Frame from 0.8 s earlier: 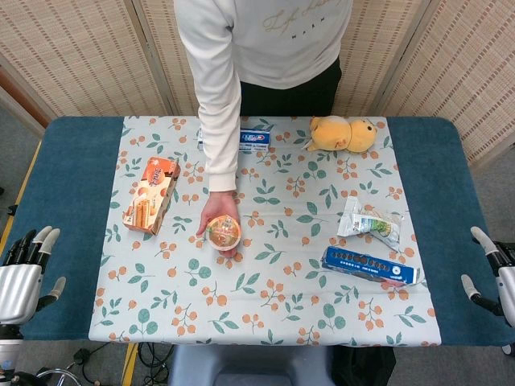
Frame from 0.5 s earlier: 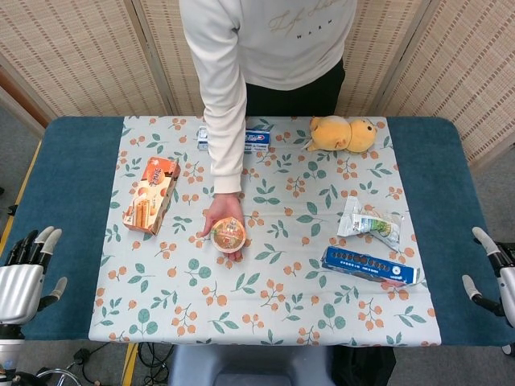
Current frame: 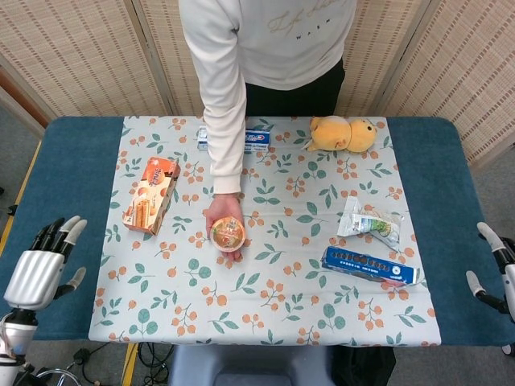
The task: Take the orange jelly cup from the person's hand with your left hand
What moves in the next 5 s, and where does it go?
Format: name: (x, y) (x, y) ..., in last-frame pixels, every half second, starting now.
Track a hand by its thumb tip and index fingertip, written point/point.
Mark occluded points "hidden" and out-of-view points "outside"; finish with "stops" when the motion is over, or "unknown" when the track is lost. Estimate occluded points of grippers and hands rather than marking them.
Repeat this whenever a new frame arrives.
orange jelly cup: (228, 234) (224, 233) (224, 233) (224, 234) (225, 235) (219, 238) (193, 251) (179, 261) (181, 259) (174, 258) (172, 258)
left robot hand: (84, 269)/(85, 221) (147, 257)/(167, 215) (190, 255)/(218, 220) (214, 254)/(245, 223) (221, 254)/(248, 228) (214, 254)/(235, 229) (188, 268)/(211, 241) (174, 278)/(197, 251) (175, 275)/(201, 245) (137, 257)/(153, 215) (81, 262)/(76, 214)
right robot hand: (469, 273)/(480, 224) (468, 271)/(477, 222) (470, 270)/(480, 221) (474, 273)/(486, 224) (479, 275)/(491, 226) (478, 275)/(490, 225) (471, 272)/(482, 224) (470, 272)/(480, 223) (473, 272)/(485, 224) (475, 273)/(487, 224) (462, 276)/(470, 228)

